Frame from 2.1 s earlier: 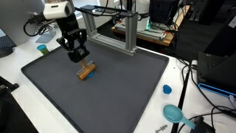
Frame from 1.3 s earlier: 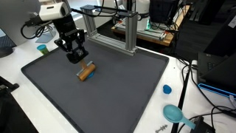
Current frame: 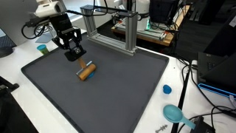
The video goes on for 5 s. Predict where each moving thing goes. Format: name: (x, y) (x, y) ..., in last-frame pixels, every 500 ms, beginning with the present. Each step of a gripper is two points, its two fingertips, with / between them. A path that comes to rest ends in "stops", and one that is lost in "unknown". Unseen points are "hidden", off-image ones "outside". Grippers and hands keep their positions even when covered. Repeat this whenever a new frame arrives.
wooden roller with black grip block: (81, 64) (82, 64) (82, 64) (82, 65) (82, 64) (79, 61) (77, 58) (74, 47) (81, 53) (87, 61) (86, 53)
gripper: (73, 55)/(80, 51) (73, 55)/(80, 51) (75, 56)/(82, 52) (75, 58)/(81, 52) (75, 59)/(81, 53) (77, 59)/(82, 53) (72, 55)/(78, 50) (65, 29)/(73, 25) (75, 46)/(83, 43) (82, 54)/(89, 51) (81, 45)/(88, 42)

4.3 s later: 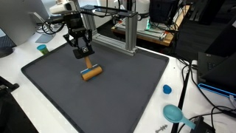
wooden roller with black grip block: (88, 63) (86, 56) (85, 48) (83, 42) (80, 52) (79, 61) (80, 62) (80, 62) (80, 62) (79, 61) (77, 57)
gripper: (81, 53)/(89, 51) (82, 52)/(90, 49) (77, 28)/(85, 24) (73, 32)/(81, 28) (70, 42)/(79, 39) (71, 52)/(79, 49) (74, 53)/(82, 50) (73, 53)/(81, 51) (72, 53)/(80, 51) (71, 53)/(79, 51) (69, 52)/(77, 50)

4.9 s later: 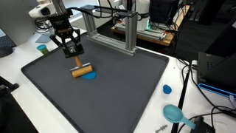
wooden roller with black grip block: (78, 61) (73, 47) (68, 34) (64, 20) (66, 8) (85, 11) (108, 20) (109, 23) (112, 18) (116, 17) (117, 18)
gripper: (70, 53)/(78, 50) (68, 51)/(76, 49) (66, 38)/(75, 37) outside outside (85, 2)/(93, 4) (100, 6)/(108, 6) (104, 11)/(110, 12) (107, 5)/(113, 6) (112, 4)/(118, 5) (113, 6)/(121, 7)

